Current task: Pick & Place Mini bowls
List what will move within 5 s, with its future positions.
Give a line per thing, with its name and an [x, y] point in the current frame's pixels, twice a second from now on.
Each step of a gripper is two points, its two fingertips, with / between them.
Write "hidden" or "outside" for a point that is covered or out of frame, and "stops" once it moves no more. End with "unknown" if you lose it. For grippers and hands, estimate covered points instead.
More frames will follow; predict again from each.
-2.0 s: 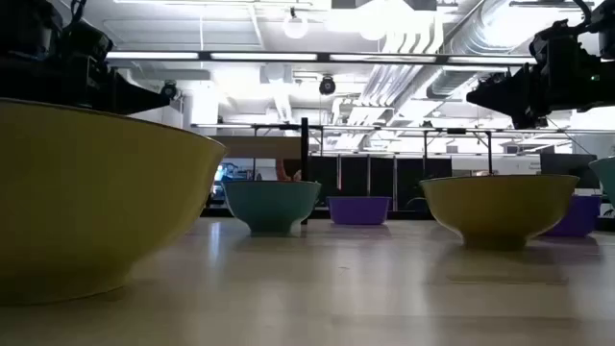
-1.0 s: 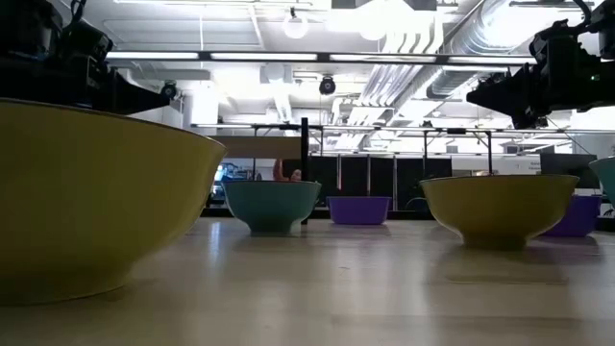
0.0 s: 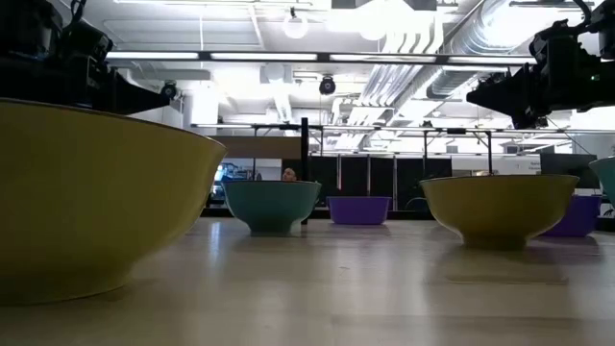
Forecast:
robot's left gripper: [167, 107]/[167, 107] [167, 107]/[167, 107] [166, 107]/[166, 107] [165, 92]/[165, 92] [177, 89]/[177, 89] [168, 124]/[166, 123] [145, 153]/[127, 152] [128, 180]/[113, 184] [129, 191]/[119, 196] [124, 197]/[123, 197] [117, 147]/[116, 147]
robot's right gripper: [468, 98]/[468, 98] [468, 98]/[468, 98] [468, 100]/[468, 100] [468, 98]/[468, 98] [468, 87]/[468, 87] [472, 67]/[472, 67] [475, 60]/[475, 60] stops

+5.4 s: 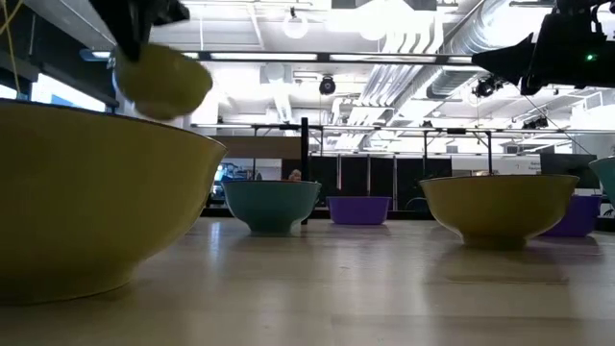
small yellow bowl: [162, 82] [162, 91] [161, 101] [155, 110] [149, 119] [144, 122] stops
robot's left gripper: [139, 62]/[138, 62] [158, 57]/[158, 57] [150, 92]/[150, 92] [148, 112]/[148, 112] [146, 116]/[146, 116] [143, 118]/[143, 119] [140, 121]/[140, 121] [137, 117]/[137, 117] [137, 117]/[136, 117] [131, 117]/[129, 118] [138, 90]/[137, 91]

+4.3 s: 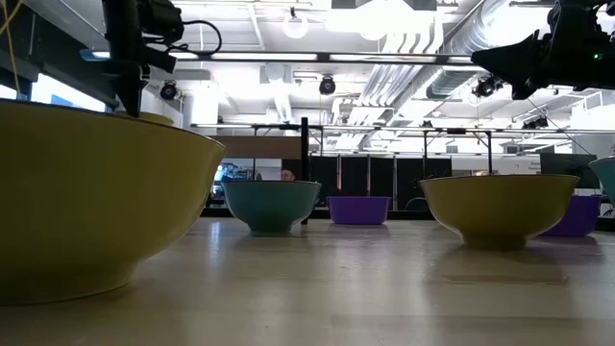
robot's left gripper: [135, 117]/[134, 117] [132, 107]/[130, 108] [159, 69]/[157, 69] [221, 35]/[221, 35] [263, 44]/[263, 44] [261, 77]/[261, 77] [256, 83]/[255, 83] [210, 98]/[208, 98] [113, 97]/[103, 94] [40, 140]/[3, 130] [54, 172]/[4, 162]

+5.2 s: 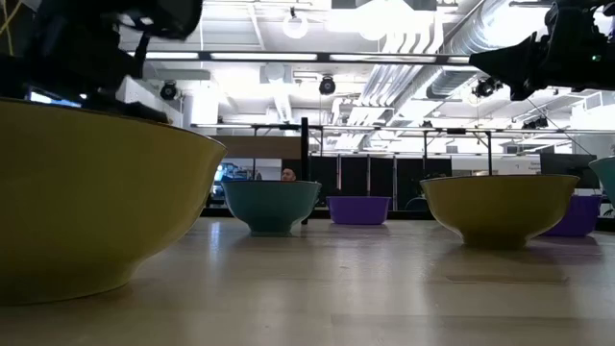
robot's left gripper: [44, 190]/outside [13, 204]/[8, 204] [49, 182]/[49, 182] [115, 180]/[115, 180] [131, 180]/[125, 181] [126, 144]/[112, 142] [107, 169]/[78, 169] [100, 188]/[71, 191] [115, 173]/[87, 175] [102, 187]/[75, 192] [101, 176]/[77, 180]

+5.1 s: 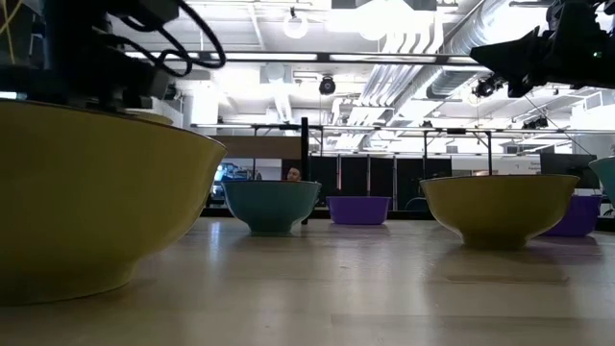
small purple bowl: hidden hidden [150, 119] [207, 82] [204, 116] [205, 126] [207, 130] stops
robot's left gripper: [100, 175]/[78, 180] [101, 205]/[90, 208] [128, 109]/[127, 109] [196, 77]/[196, 77] [193, 117]/[193, 117] [195, 118]/[195, 118] [195, 126]/[195, 126] [195, 126]/[193, 126] [207, 100]/[203, 101] [252, 82]/[252, 83] [268, 102]/[268, 102]

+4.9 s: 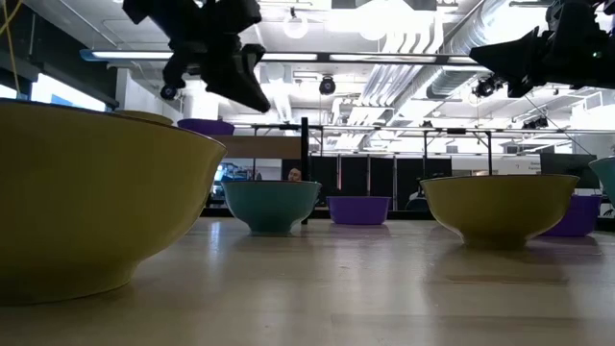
small teal bowl: [272, 206] [272, 206] [272, 206] [272, 206] [267, 201] [259, 112] [263, 70] [266, 107] [270, 115] [272, 125] [271, 128]
robot's left gripper: [266, 108]/[266, 108] [248, 121]/[237, 123] [252, 179]/[229, 186] [245, 197]/[231, 203] [234, 196]/[233, 197] [224, 88]/[224, 88] [251, 66]/[251, 67] [256, 103]/[256, 103] [258, 109]/[258, 109] [256, 120]/[256, 120] [256, 122]/[254, 123]

